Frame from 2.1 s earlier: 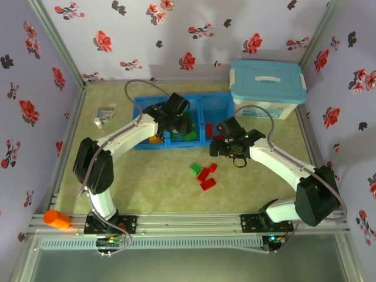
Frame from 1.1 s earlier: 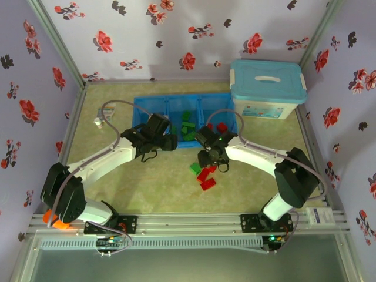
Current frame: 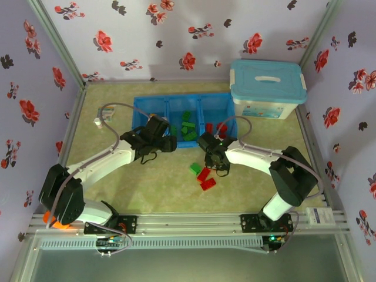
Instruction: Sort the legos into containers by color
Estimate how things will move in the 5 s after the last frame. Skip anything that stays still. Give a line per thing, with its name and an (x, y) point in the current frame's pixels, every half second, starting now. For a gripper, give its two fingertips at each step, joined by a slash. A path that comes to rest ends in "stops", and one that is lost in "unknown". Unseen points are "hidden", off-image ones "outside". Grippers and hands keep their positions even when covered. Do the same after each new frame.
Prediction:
green lego brick: (196, 169) (196, 169) (196, 169) hidden hidden hidden hidden hidden hidden hidden (193, 138)
robot's left gripper: (161, 142)/(173, 142) (163, 148)/(176, 149) (172, 155)/(184, 157) (183, 160)/(195, 163) (189, 165)/(201, 169) (190, 167)/(201, 170) (190, 164)/(197, 167) (178, 134)/(186, 135) (170, 119)/(183, 119) (164, 121)/(178, 121) (157, 133)/(171, 132)
robot's right gripper: (214, 164)/(217, 165) (221, 130)/(225, 131) (214, 120)/(228, 123) (219, 129)/(235, 132) (222, 138)/(237, 141) (222, 139)/(237, 142) (222, 140)/(237, 143) (221, 147)/(236, 150) (215, 151)/(230, 154) (208, 158)/(224, 159) (197, 169)/(213, 169)

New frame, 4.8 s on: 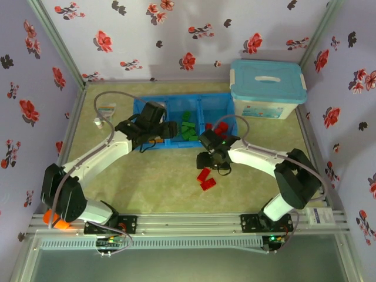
long red lego brick: (203, 175) (202, 175) (198, 174) (202, 167) (210, 157) (219, 147) (220, 139) (217, 133) (214, 127) stops
robot's left gripper: (160, 128)/(174, 128) (155, 136)/(169, 136) (152, 137)/(167, 137) (151, 139)/(165, 138) (150, 139)/(165, 139) (149, 144)/(164, 144) (160, 148)/(175, 150) (173, 158)/(187, 163) (201, 169)/(213, 179) (202, 178)/(212, 189) (205, 182)/(209, 187)
robot's right gripper: (202, 165)/(218, 166) (197, 172)/(210, 172) (194, 167)/(200, 167) (192, 168)/(201, 167) (194, 171)/(199, 171) (210, 150)/(216, 150) (220, 125)/(226, 126) (212, 116)/(229, 118) (221, 124)/(239, 127) (226, 136)/(246, 139) (230, 139)/(250, 144)

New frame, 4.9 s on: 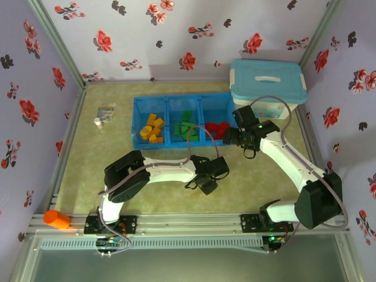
robot's left gripper: (205, 182)/(210, 187) (204, 170)/(208, 174) (215, 132)/(220, 135) (216, 117)/(222, 119) (214, 110)/(220, 112) (211, 105)/(225, 109) (170, 106)/(189, 111) (106, 130)/(129, 128) (92, 152)/(113, 147) (82, 154)/(103, 143) (87, 145)/(108, 135)
robot's right gripper: (229, 139)/(249, 143) (241, 141)/(261, 147) (247, 147)/(267, 154) (248, 150)/(268, 157) (247, 149)/(267, 157) (246, 149)/(266, 157) (250, 137)/(272, 142) (258, 140)/(279, 145) (261, 149)/(283, 155) (265, 144)/(285, 152) (266, 135)/(286, 144)

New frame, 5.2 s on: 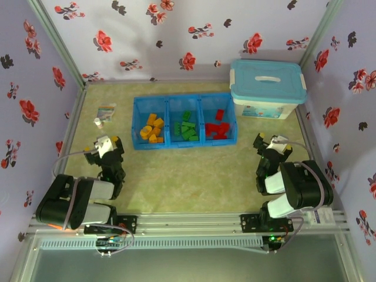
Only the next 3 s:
robot's left gripper: (89, 146)/(110, 137) (90, 143)/(111, 135) (104, 134)/(125, 133) (100, 130)/(121, 128) stops
robot's right gripper: (265, 134)/(285, 143) (256, 134)/(277, 140) (255, 130)/(276, 135) (260, 127)/(279, 133) (254, 128)/(273, 133) stops

